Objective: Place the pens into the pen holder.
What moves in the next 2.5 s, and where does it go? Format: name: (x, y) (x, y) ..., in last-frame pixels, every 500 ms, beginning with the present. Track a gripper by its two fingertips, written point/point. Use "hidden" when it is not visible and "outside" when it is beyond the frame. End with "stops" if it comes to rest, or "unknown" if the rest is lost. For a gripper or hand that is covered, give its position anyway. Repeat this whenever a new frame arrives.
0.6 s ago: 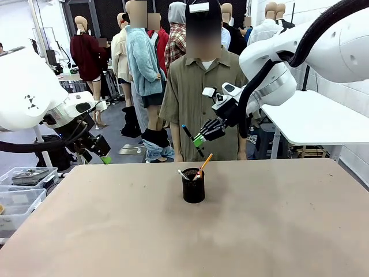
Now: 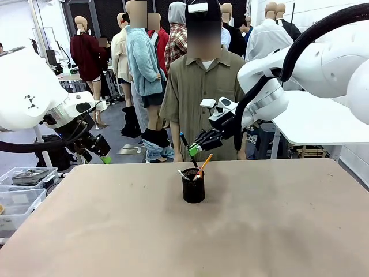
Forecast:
black pen with blue end: (189, 150) (184, 157) (185, 160) (187, 168) (188, 177) (190, 183)
robot's right gripper: (188, 153)/(189, 154) (183, 159)/(185, 160) (185, 164)/(186, 164) (186, 163)/(190, 166) (193, 152)/(202, 157) (234, 141)/(241, 147)

